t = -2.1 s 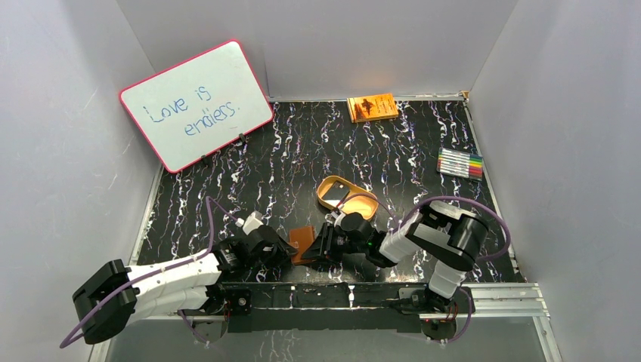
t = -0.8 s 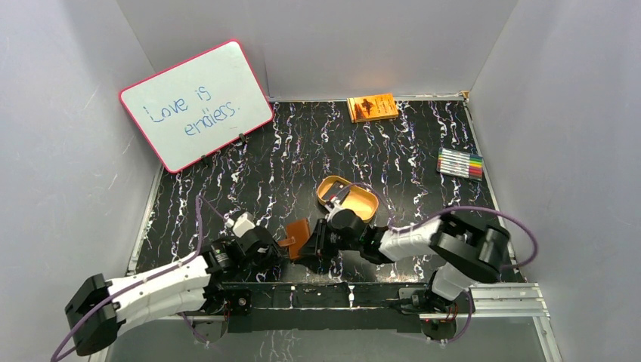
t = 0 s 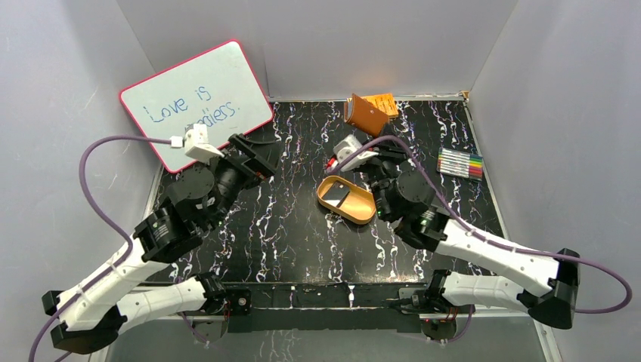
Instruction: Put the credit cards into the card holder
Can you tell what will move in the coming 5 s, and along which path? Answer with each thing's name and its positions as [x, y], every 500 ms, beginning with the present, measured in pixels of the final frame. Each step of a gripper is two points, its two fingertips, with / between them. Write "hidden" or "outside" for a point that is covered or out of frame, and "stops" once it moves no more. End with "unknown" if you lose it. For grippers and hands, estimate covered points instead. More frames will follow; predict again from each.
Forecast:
brown leather card holder: [367, 115] [356, 113] [352, 112] [354, 113] [354, 113] [353, 114] [353, 114] [352, 115] [339, 119] [302, 140] [290, 183]
robot's left gripper: [261, 152]/[282, 141] [283, 114]/[306, 109] [314, 113]/[335, 116] [332, 119]/[348, 120] [340, 121]/[351, 120] [339, 119]/[350, 118] [339, 119]/[353, 117] [347, 116]/[349, 116] [336, 119]/[338, 119] [266, 141]/[269, 141] [301, 200]/[303, 202]
robot's right gripper: [381, 127]/[386, 123] [378, 111]/[384, 109] [370, 117]/[375, 115] [373, 117]/[378, 115] [372, 118]/[378, 116] [372, 119]/[377, 116] [371, 119]/[377, 117] [369, 120]/[374, 118] [347, 137]/[368, 119] [299, 174]/[319, 136] [329, 145]/[352, 124]

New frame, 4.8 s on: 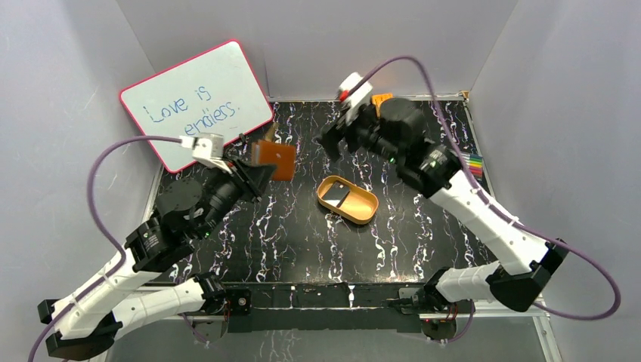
brown leather card holder: [274, 160] [316, 225] [316, 240] [313, 246] [314, 244] [317, 239] [317, 234] stops
robot's left gripper: [273, 163]/[276, 163] [311, 225]/[312, 227] [309, 242]/[309, 245] [306, 247]/[305, 251] [307, 243]/[307, 246] [310, 237]/[311, 240] [310, 234]/[310, 236] stops
robot's right gripper: [315, 139]/[340, 113] [353, 179]/[369, 150] [361, 224]/[368, 196] [351, 221]/[350, 202] [347, 219]/[347, 201] [346, 212]/[347, 198] [343, 212]/[344, 201] stops

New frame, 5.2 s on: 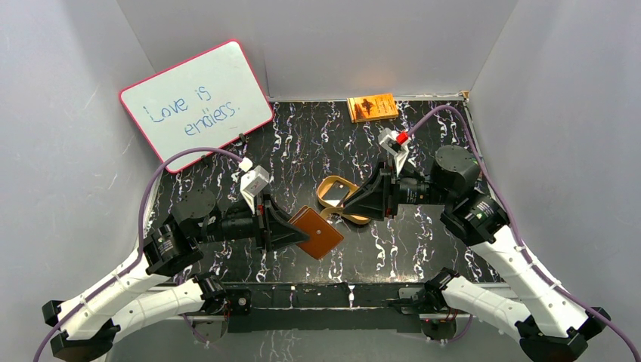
brown leather card holder: [316, 233] [316, 233] [316, 218] [317, 204] [322, 200] [322, 198] [322, 198] [321, 199] [320, 200] stops
robot's left gripper: [309, 232]/[309, 235] [309, 232]/[309, 235] [310, 215]/[312, 217] [312, 202]/[314, 203] [318, 198]/[320, 198] [317, 197]/[320, 198] [317, 197]/[320, 197] [318, 198]/[320, 199] [316, 200]/[319, 201] stops
robot's right gripper: [343, 209]/[344, 203] [343, 205]/[343, 205] [343, 194]/[343, 194] [340, 191]/[340, 191] [334, 192]/[334, 192] [329, 194]/[329, 194] [329, 193]/[329, 193] [328, 194]/[328, 194] [325, 196]/[325, 196] [321, 199]/[321, 199] [320, 200]/[320, 200]

